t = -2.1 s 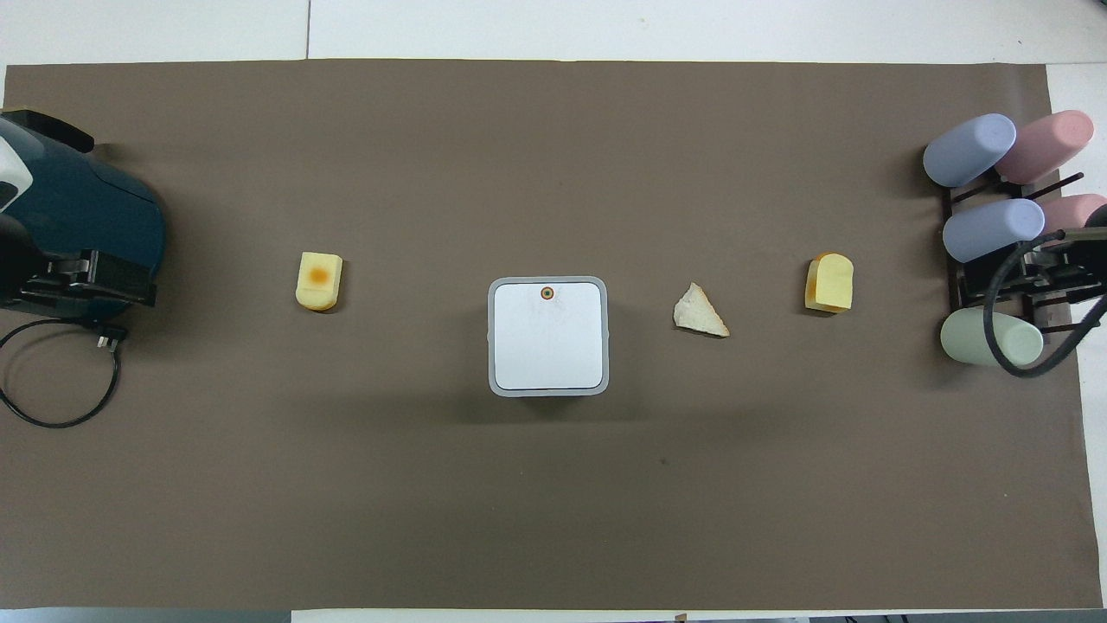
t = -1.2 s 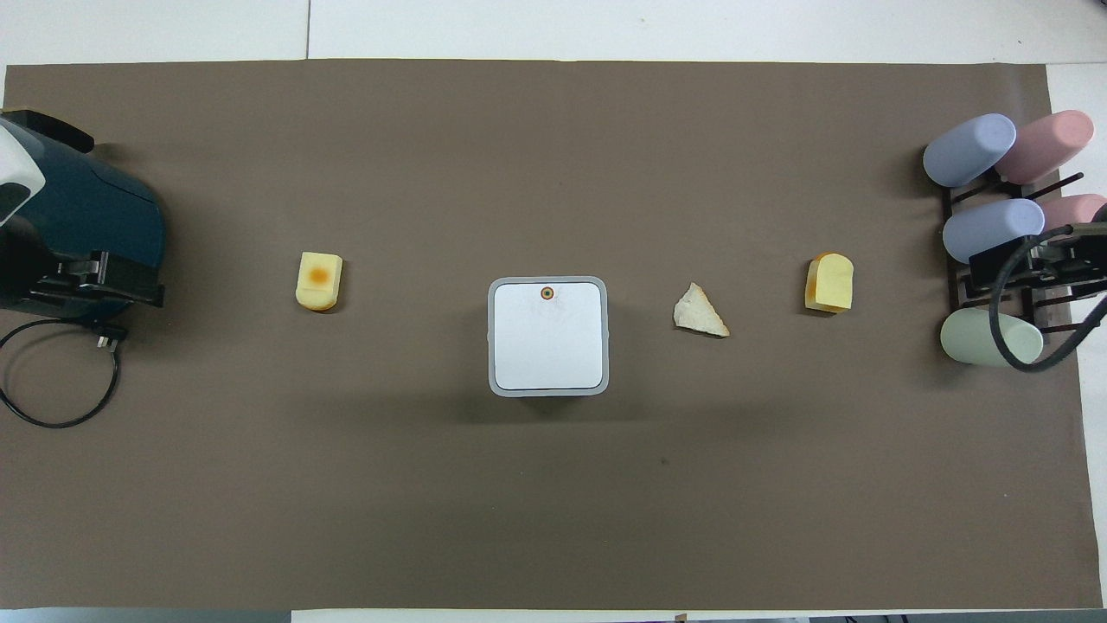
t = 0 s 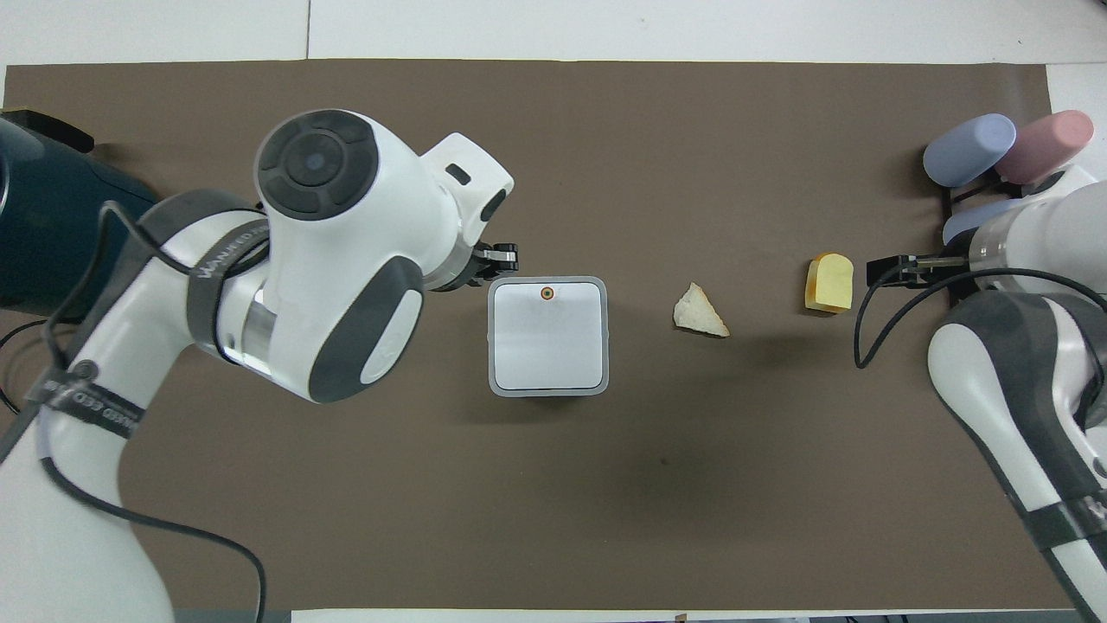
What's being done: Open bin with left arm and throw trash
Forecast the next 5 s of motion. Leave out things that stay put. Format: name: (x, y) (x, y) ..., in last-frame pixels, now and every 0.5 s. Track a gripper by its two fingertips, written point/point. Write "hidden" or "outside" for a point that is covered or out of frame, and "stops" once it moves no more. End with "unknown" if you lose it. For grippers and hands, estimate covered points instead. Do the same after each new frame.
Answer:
white bin lid: (548, 336) (548, 336) (548, 336) (548, 336) (548, 336) (548, 349) (548, 381) stops
rounded yellow food chunk: (828, 284) (828, 284) (828, 284) (830, 282) (830, 275) (780, 263) (659, 262) (562, 277) (522, 309) (515, 320) (514, 323)
robot's left gripper: (469, 274)/(468, 274) (525, 279)/(525, 279) (542, 288)/(541, 288) (544, 290)/(543, 290) (544, 291)/(543, 291) (524, 285)/(524, 285) (409, 272)/(408, 272) (308, 267)/(270, 261) (336, 275)/(276, 266) (346, 279)/(289, 267) (334, 277)/(307, 271)
robot's right gripper: (950, 277)/(875, 278) (896, 280)/(831, 282) (868, 279)/(807, 282) (848, 285)/(810, 288) (835, 279)/(829, 279) (799, 264)/(794, 263) (658, 267)/(653, 265) (553, 283)/(548, 280) (532, 325)/(527, 322) (562, 343)/(510, 322) (623, 316)/(549, 298)

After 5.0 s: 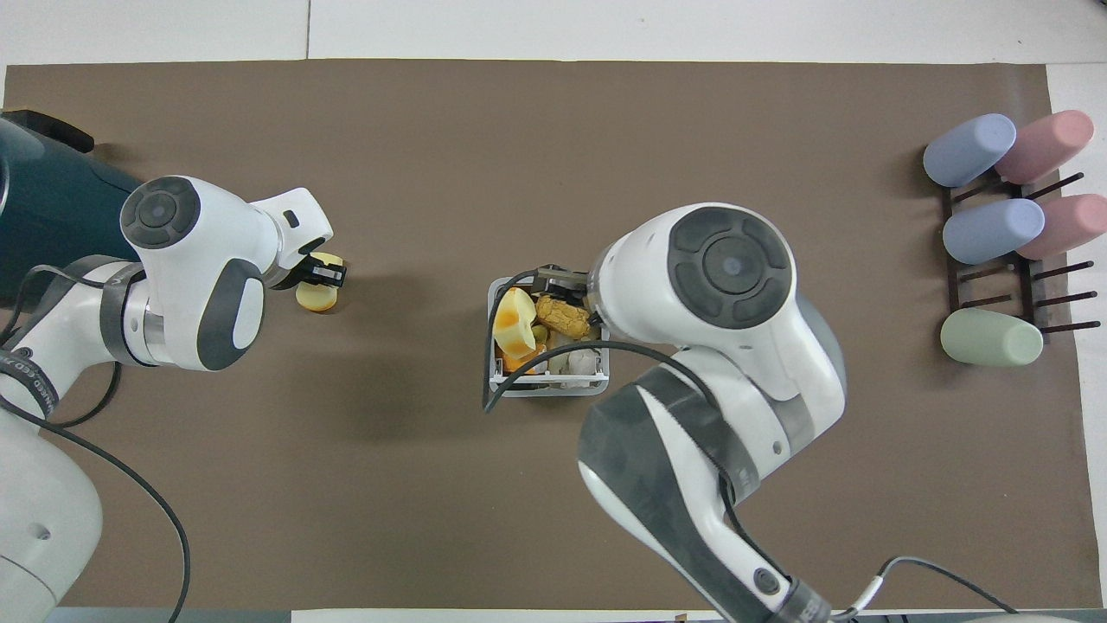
yellow food block with orange spot: (318, 280) (316, 265) (412, 242) (522, 287) (554, 331) (555, 340) (564, 344) (573, 360) stops
pale triangular food scrap: hidden (699, 311) (699, 311) (699, 311) (699, 311) (699, 311) (692, 301) (697, 273) (663, 269) (597, 287) (571, 307)
robot's left gripper: (332, 276)/(309, 271) (322, 258)/(304, 254) (414, 224)/(393, 225) (531, 270)/(510, 271) (563, 316)/(543, 315) (572, 326)/(534, 323) (581, 320)/(510, 316) (573, 307)/(500, 306) (369, 199)/(293, 216) (152, 259)/(64, 259) (147, 325)/(55, 320)
robot's right gripper: (634, 308)/(561, 291) (723, 269)/(655, 269) (757, 306)/(697, 326) (756, 307)/(708, 346) (742, 297)/(710, 348) (722, 305)/(698, 350) (710, 311)/(704, 321) (724, 287)/(718, 291) (676, 287)/(669, 289) (595, 314)/(587, 314) (568, 343)/(560, 342)

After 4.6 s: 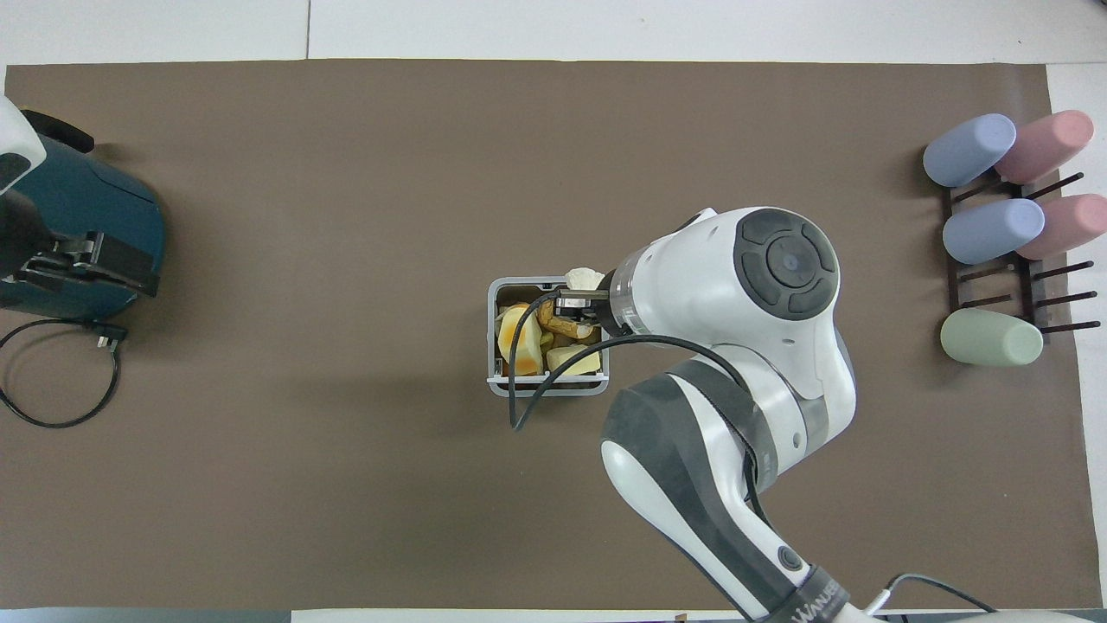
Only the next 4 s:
pale triangular food scrap: (586, 291) (566, 313) (555, 328) stops
robot's left gripper: (148, 286)/(59, 283) (149, 309)/(57, 303) (161, 295)/(69, 291) stops
robot's right gripper: (589, 318)/(582, 317) (563, 349)/(556, 348) (576, 360)/(536, 354) (636, 340)/(562, 335) (753, 266)/(678, 264) (825, 213)/(745, 212) (993, 221)/(898, 221) (1067, 297)/(971, 291) (1057, 302)/(961, 297)

